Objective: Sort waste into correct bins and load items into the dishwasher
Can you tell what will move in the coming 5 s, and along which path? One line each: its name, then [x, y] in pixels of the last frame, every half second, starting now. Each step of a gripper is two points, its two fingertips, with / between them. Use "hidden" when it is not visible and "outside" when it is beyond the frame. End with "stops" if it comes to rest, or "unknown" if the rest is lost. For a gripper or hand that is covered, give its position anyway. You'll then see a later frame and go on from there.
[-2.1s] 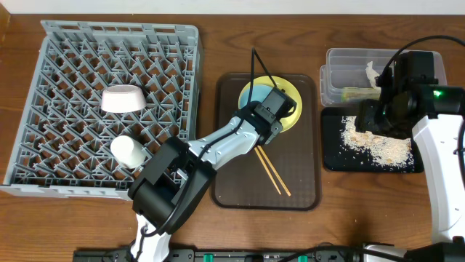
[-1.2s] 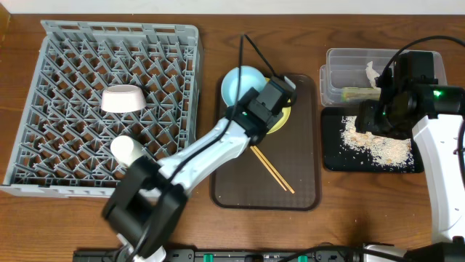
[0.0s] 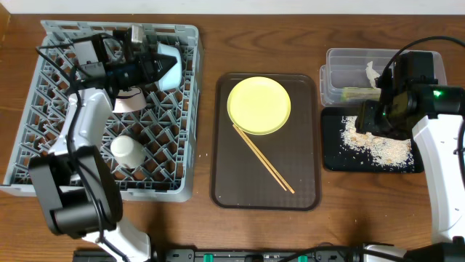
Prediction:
light blue bowl: [168, 67] [153, 68] [155, 67] [160, 69] [156, 81] [155, 84] stops
robot's left gripper: [173, 59]/[173, 59] [156, 58]/[156, 57] [155, 55]/[155, 54] [160, 57]/[160, 56] [139, 67]/[139, 57] [132, 72]/[134, 57] [107, 75]/[127, 59] [168, 84]/[202, 81] [239, 106]/[269, 121] [231, 147]/[264, 145] [232, 162]/[263, 156]

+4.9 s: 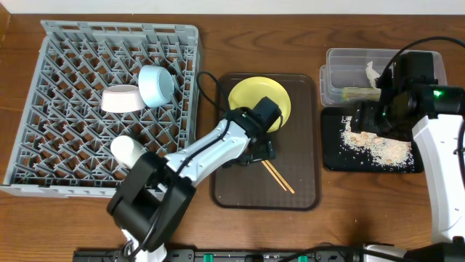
wooden chopstick: [259, 157] [258, 158] [251, 163] [246, 164] [236, 149] [201, 121] [183, 119] [185, 133] stops
robot's left gripper: [233, 160]/[265, 155] [231, 164]/[262, 159] [239, 165]/[252, 163] [244, 167]/[248, 166] [235, 157]/[237, 157] [193, 116]/[194, 116] [176, 113]/[182, 114] [187, 111]/[205, 111] [243, 142]/[261, 141] [253, 156]/[271, 155] [252, 163]/[260, 162]

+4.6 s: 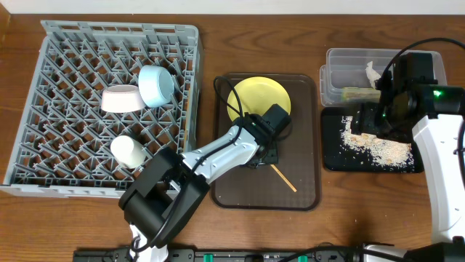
yellow plate: [259, 106] [259, 105] [264, 102] [265, 101] [265, 101] [265, 101] [265, 101] [265, 101] [262, 106] [258, 114] [252, 114]
wooden chopstick: [267, 159] [260, 164] [251, 165] [217, 130] [195, 130] [177, 137] stops
robot's left gripper: [252, 158]/[270, 157] [252, 164]/[259, 163] [251, 161]/[253, 161] [220, 123]/[222, 124] [172, 108]/[174, 108] [170, 109]/[186, 111] [224, 93]/[245, 102] [268, 101]/[289, 116] [268, 128]/[284, 141] [262, 141]/[269, 146] [265, 140]/[268, 143]

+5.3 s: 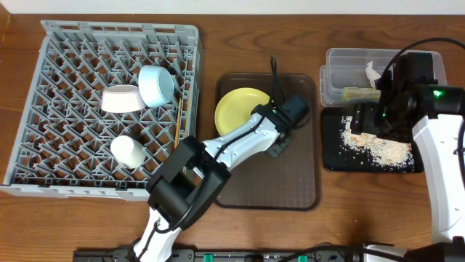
yellow plate: [246, 116] [245, 103] [201, 71] [192, 78] [190, 86] [187, 93] [185, 97] stops
robot's left gripper: [266, 140]/[267, 141] [267, 119]/[268, 120] [228, 83]/[229, 84] [206, 73]/[207, 73] [203, 74]/[205, 74] [182, 80]/[190, 78] [166, 74]/[195, 72] [159, 125]/[194, 127] [142, 151]/[180, 155] [134, 161]/[172, 166] [134, 161]/[172, 166]
robot's right gripper: [353, 125]/[384, 131] [353, 125]/[384, 132] [353, 125]/[384, 132] [353, 125]/[384, 132] [353, 126]/[384, 132] [353, 126]/[384, 132] [340, 92]/[372, 96] [338, 106]/[376, 108] [349, 132]/[391, 132] [347, 180]/[388, 180] [355, 159]/[399, 159]

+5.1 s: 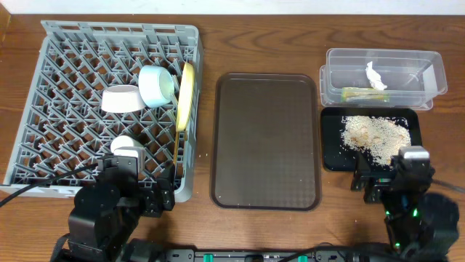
robot's left gripper: [134, 162]/[172, 166] [134, 162]/[172, 167] [134, 162]/[172, 167] [134, 162]/[172, 167] [134, 162]/[172, 167] [119, 164]/[156, 161] [125, 155]/[158, 152] [126, 150]/[160, 148] stops
robot's right gripper: [358, 152]/[403, 152] [347, 146]/[389, 143] [342, 151]/[383, 148] stops

